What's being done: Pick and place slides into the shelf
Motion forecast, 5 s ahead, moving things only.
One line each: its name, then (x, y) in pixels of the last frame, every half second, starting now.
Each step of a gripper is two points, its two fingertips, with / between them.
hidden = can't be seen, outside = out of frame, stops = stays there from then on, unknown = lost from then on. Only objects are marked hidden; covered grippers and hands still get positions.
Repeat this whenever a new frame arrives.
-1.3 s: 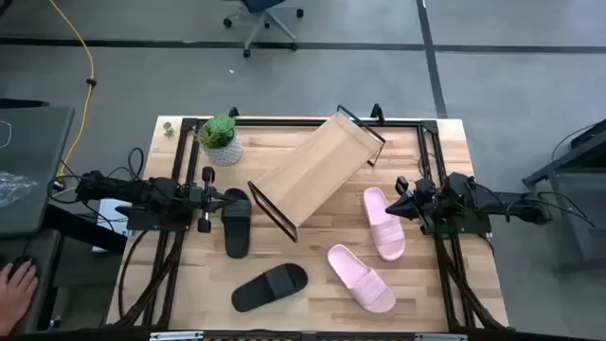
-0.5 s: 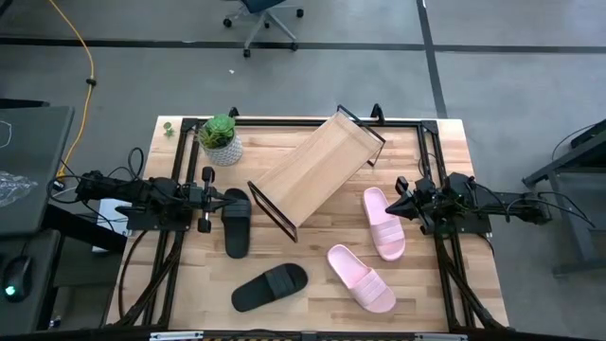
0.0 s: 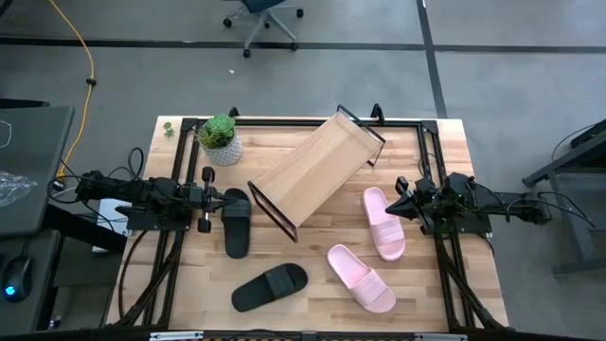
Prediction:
robot's left gripper: (237, 202)/(237, 202) (237, 202)/(237, 202) (237, 202)/(237, 202) (237, 202)/(237, 202) (237, 202)/(237, 202) (237, 201)/(237, 201) (224, 199)/(224, 199) (221, 198)/(221, 198) (224, 236)/(224, 236) (232, 265)/(232, 265) (260, 289)/(260, 289)
robot's right gripper: (385, 211)/(385, 211) (385, 211)/(385, 211) (385, 211)/(385, 211) (381, 201)/(381, 201) (385, 184)/(385, 184) (393, 159)/(393, 159) (405, 150)/(405, 150) (397, 156)/(397, 156) (385, 173)/(385, 173) (384, 181)/(384, 181) (384, 190)/(384, 190)

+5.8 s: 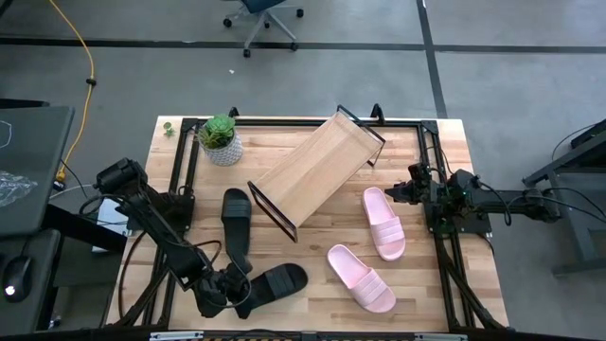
robot's left gripper: (264, 294)/(265, 295) (265, 288)/(270, 294) (271, 294)/(276, 299) (270, 287)/(275, 292) (270, 284)/(275, 288) (275, 276)/(280, 280) (273, 273)/(278, 278) (275, 275)/(275, 276) (277, 279)/(277, 280) (282, 293)/(282, 293) (285, 298)/(285, 298)

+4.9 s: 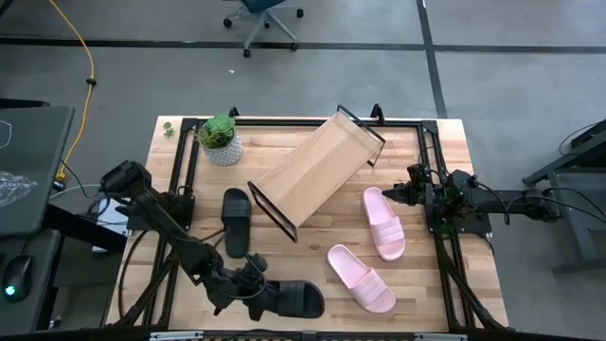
black slide sandal: (282, 297) (276, 263) (287, 202) (298, 175) (302, 161) (304, 158) (307, 159) (308, 159) (312, 154) (327, 137) (344, 118)
robot's left gripper: (285, 297)/(285, 297) (278, 263)/(278, 263) (289, 205)/(289, 205) (303, 176)/(303, 176) (304, 165)/(304, 165) (308, 164)/(308, 164) (309, 166)/(309, 166) (309, 163)/(309, 168) (307, 150)/(309, 162) stops
robot's right gripper: (382, 193)/(382, 193) (384, 193)/(384, 193) (392, 187)/(391, 186) (370, 178)/(368, 173) (340, 168)/(340, 163) (332, 166)/(334, 159) (332, 167)/(334, 161) (333, 164)/(333, 164) (339, 160)/(339, 159) (357, 144)/(357, 144) (369, 131)/(370, 131)

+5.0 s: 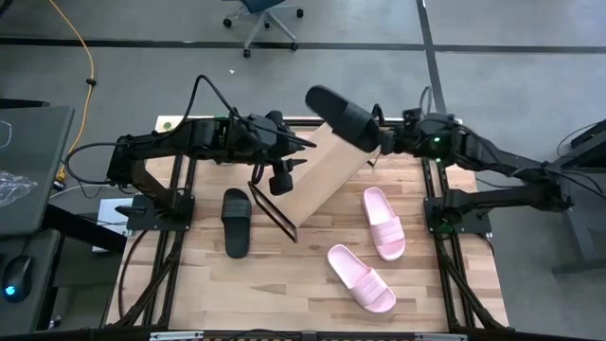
black slide sandal: (344, 118) (386, 101) (383, 117) (368, 128) (353, 140) (353, 140) (351, 141) (353, 139) stops
robot's right gripper: (369, 131)/(370, 131) (408, 122)/(409, 122) (399, 139)/(399, 140) (379, 151)/(379, 151) (372, 156)/(372, 156) (372, 153)/(372, 154) (369, 154)/(370, 155) (371, 153)/(371, 154) stops

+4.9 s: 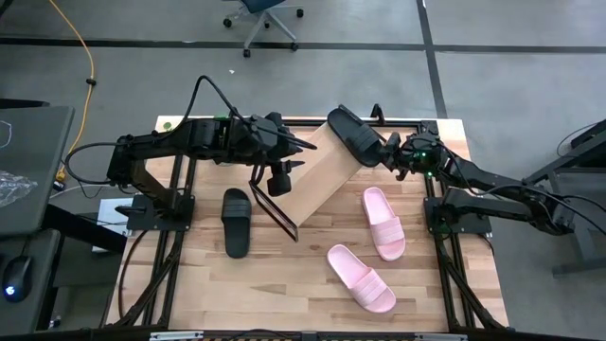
robot's left gripper: (302, 152)/(303, 162) (301, 153)/(303, 163) (301, 153)/(303, 163) (301, 153)/(303, 163) (289, 158)/(290, 168) (253, 184)/(255, 193) (235, 213)/(238, 217) (230, 229)/(230, 229) (239, 237)/(239, 237) (231, 227)/(231, 228) (211, 220)/(210, 221)
robot's right gripper: (372, 149)/(374, 154) (373, 150)/(375, 155) (381, 149)/(384, 154) (385, 150)/(387, 154) (385, 149)/(387, 149) (384, 158)/(385, 156) (383, 161)/(384, 158) (383, 162)/(384, 159) (383, 165)/(384, 162) (385, 156)/(387, 153) (386, 150)/(389, 148)

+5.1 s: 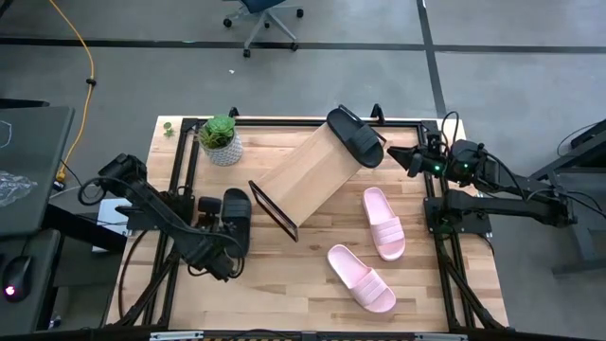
black slide sandal: (236, 223) (236, 223) (236, 223) (236, 223) (236, 222) (236, 222) (234, 227) (231, 231) (229, 242) (229, 258) (244, 242)
robot's left gripper: (212, 218)/(212, 220) (238, 226)/(238, 227) (235, 219)/(235, 221) (234, 213)/(234, 222) (230, 205)/(231, 214) (236, 208)/(236, 217) (235, 211)/(235, 212) (232, 217)/(232, 217) (230, 228)/(230, 228) (229, 245)/(229, 245) (250, 215)/(250, 215)
robot's right gripper: (386, 150)/(389, 148) (384, 157)/(386, 154) (383, 162)/(385, 159) (383, 163)/(385, 159) (383, 163)/(385, 160) (383, 166)/(384, 162) (383, 166)/(384, 163) (383, 168)/(383, 164) (383, 168)/(384, 164) (383, 170)/(383, 167) (389, 173)/(385, 172)

